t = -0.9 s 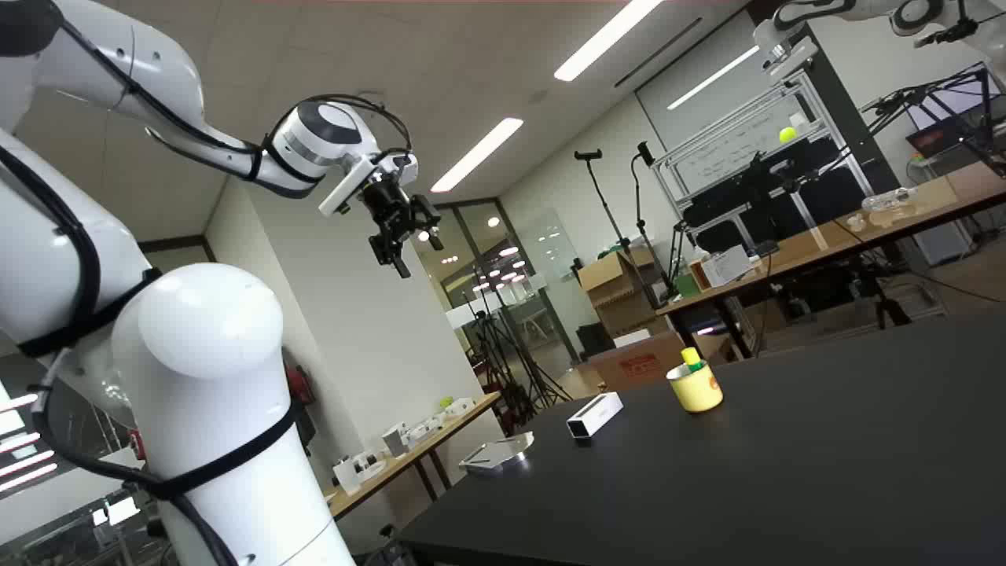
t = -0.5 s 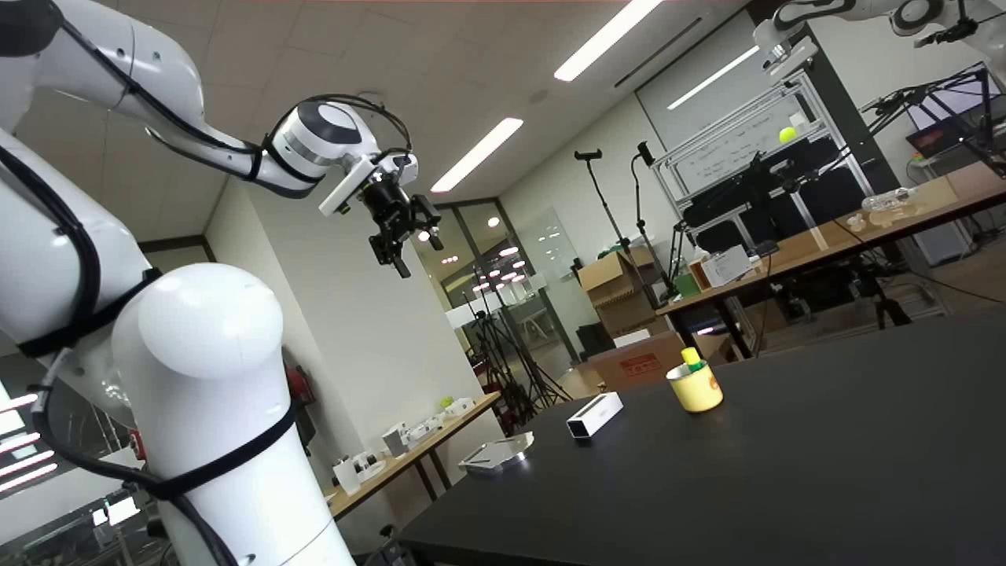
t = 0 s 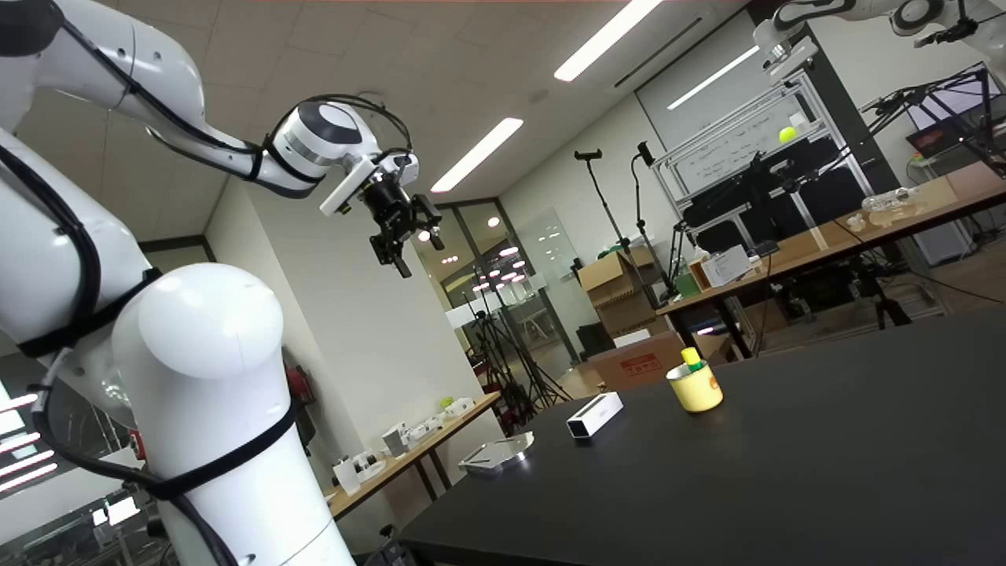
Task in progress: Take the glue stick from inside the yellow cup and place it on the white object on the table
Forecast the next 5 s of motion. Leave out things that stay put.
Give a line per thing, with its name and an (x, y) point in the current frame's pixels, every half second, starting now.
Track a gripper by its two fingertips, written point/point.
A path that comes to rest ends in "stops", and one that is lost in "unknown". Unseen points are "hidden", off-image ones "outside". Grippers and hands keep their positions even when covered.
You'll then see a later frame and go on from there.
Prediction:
gripper: (441, 249)/(410, 274) (531, 232)/(498, 260) (625, 239)/(589, 263) (668, 263)/(628, 279) (668, 262)/(628, 278) (680, 260)/(642, 276) (692, 276)/(654, 290) (697, 311)/(660, 321) (703, 334)/(665, 343) (704, 344)/(670, 352) (696, 355)/(680, 359)

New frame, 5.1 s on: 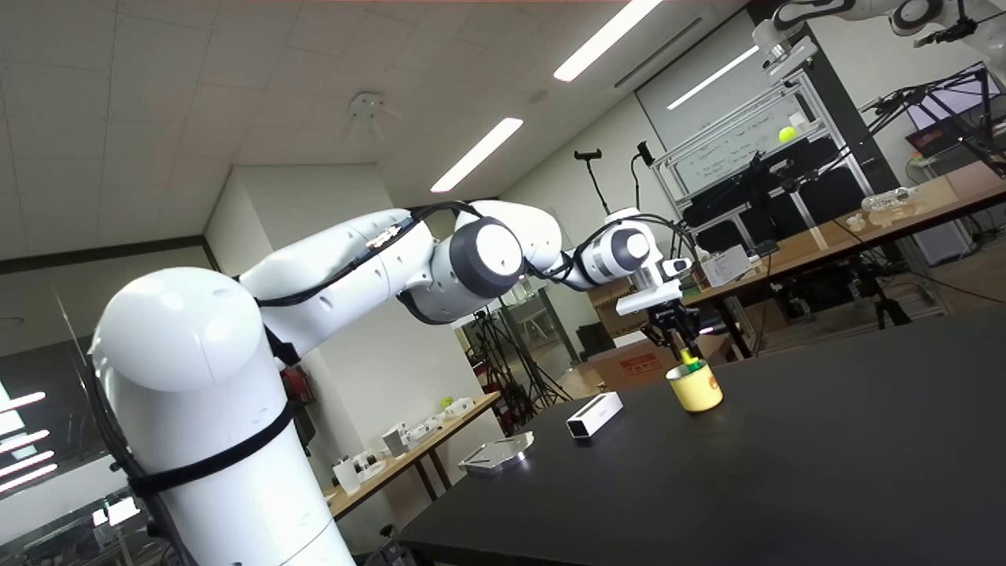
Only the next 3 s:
green and yellow glue stick: (695, 371) (678, 354) (634, 333) (595, 347) (569, 368) (574, 383) (582, 390)
gripper: (694, 355)/(681, 359) (678, 337)/(665, 340) (633, 310)/(621, 315) (591, 330)/(580, 335) (563, 352)/(553, 357) (573, 367)/(563, 371) (580, 373)/(570, 377)

